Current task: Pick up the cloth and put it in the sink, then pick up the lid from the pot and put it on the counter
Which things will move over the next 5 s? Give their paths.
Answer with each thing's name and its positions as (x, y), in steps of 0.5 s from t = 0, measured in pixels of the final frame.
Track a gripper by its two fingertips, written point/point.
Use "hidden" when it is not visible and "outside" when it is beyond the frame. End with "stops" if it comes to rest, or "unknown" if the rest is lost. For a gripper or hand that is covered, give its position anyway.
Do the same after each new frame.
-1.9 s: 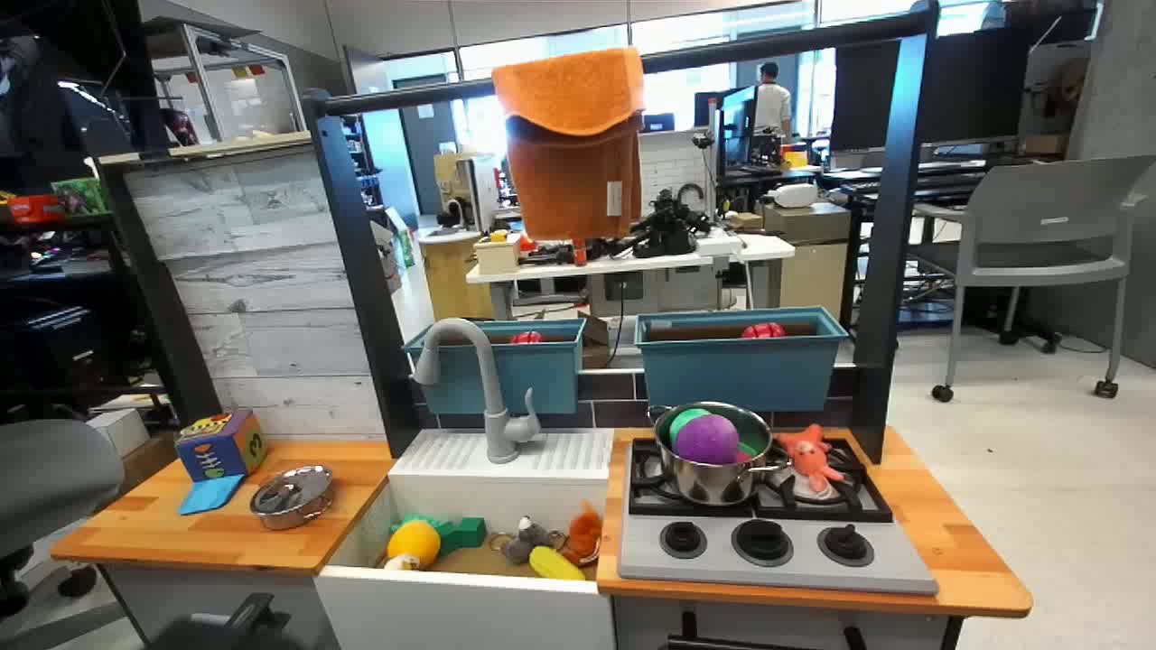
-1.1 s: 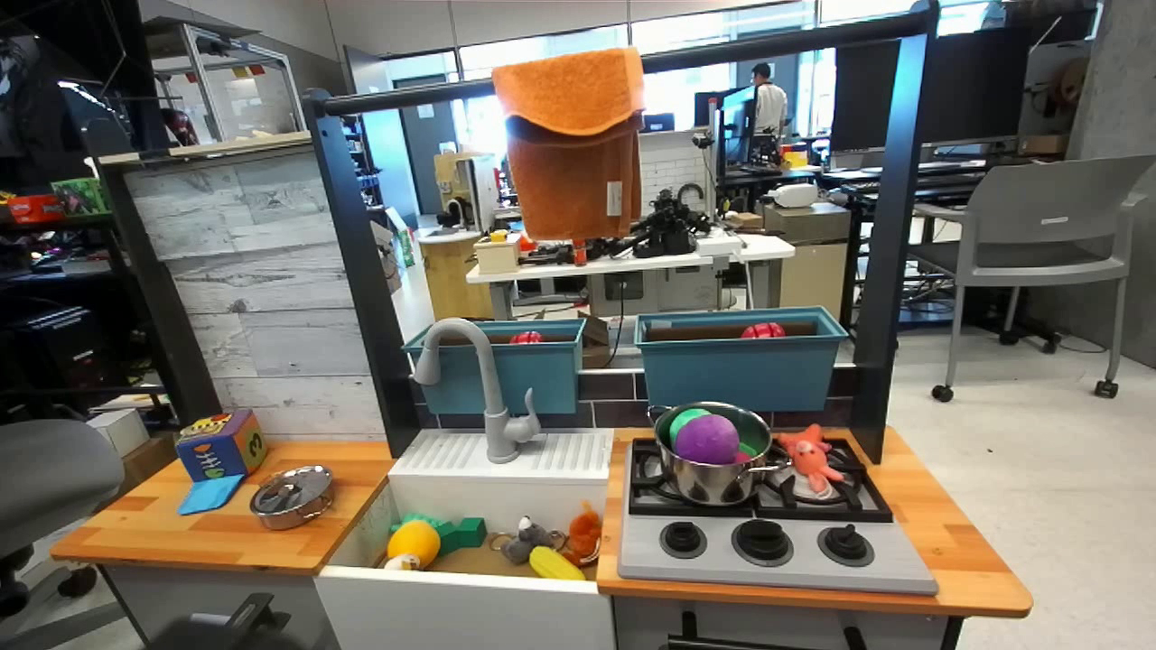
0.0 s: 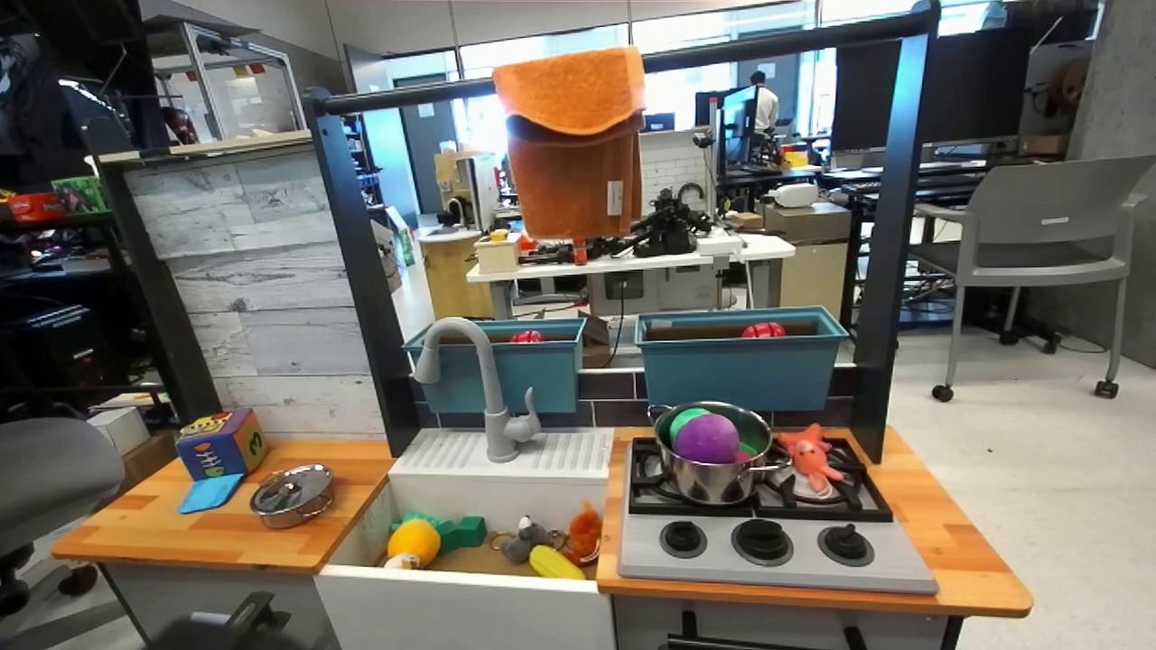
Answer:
orange cloth: (571, 143) (571, 143) (580, 143) (598, 142) (598, 141) (469, 306) (298, 451) (332, 460) (385, 444) (493, 426) (489, 484)
gray plush toy: (527, 540) (527, 540) (527, 540) (527, 540) (527, 540) (510, 533) (473, 540) (477, 540) (477, 540) (484, 538) hidden
gripper: (129, 40)/(92, 61) (418, 80)/(388, 80) (537, 104)/(515, 93) (569, 95)/(560, 83) (564, 117)/(563, 115) (444, 257)/(444, 256) (352, 341)/(352, 340) (305, 361)/(306, 361) (370, 304)/(371, 304) (455, 266)/(458, 264) (404, 285)/(421, 277)

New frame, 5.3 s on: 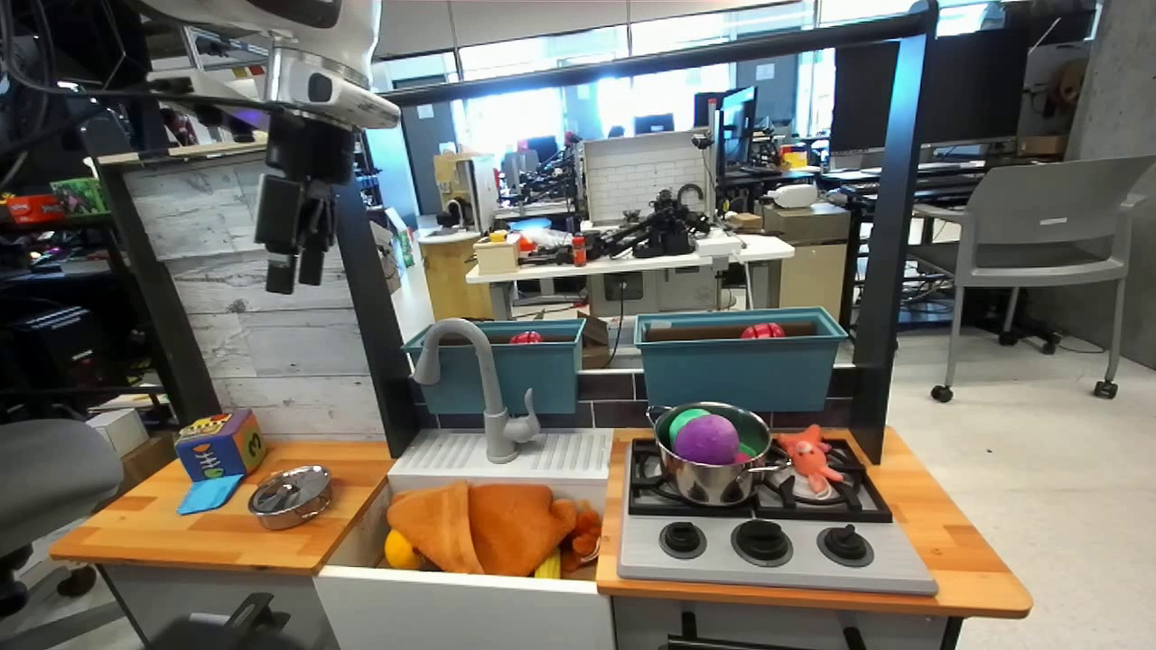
gripper: (289, 293)/(316, 286) (151, 317)/(175, 315) (207, 355)/(204, 346) (263, 377)/(235, 373) (268, 404)/(217, 406) (268, 430)/(198, 440) (292, 450)/(222, 473) (330, 412)/(271, 437) (362, 396)/(309, 418) (339, 435)/(280, 458) (287, 458)/(220, 473)

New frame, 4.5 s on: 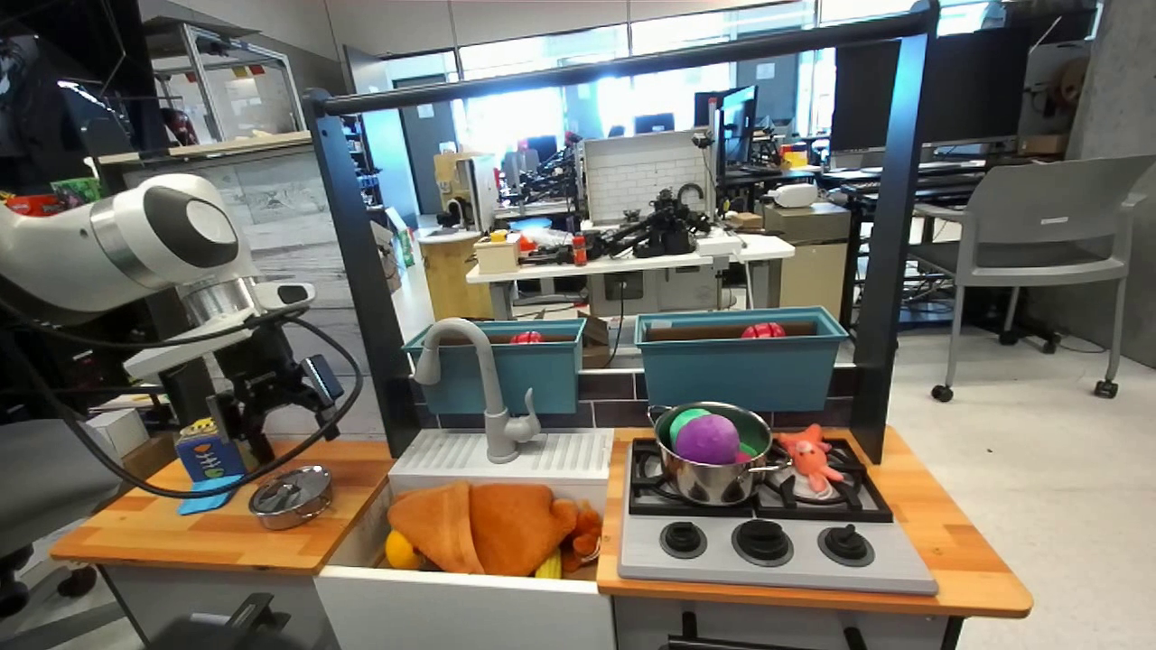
round pot lid: (291, 489) (291, 489) (291, 489) (292, 485) (292, 480) (296, 475) (304, 466) (296, 453) (278, 441) stops
gripper: (334, 437)/(275, 461) (287, 458)/(220, 473) (309, 467)/(243, 476) (316, 491)/(252, 499) (313, 479)/(268, 485) (304, 474)/(291, 476) (313, 466)/(300, 468) (308, 458)/(294, 460) (284, 437)/(270, 440) (276, 439)/(262, 443) (289, 438)/(275, 443)

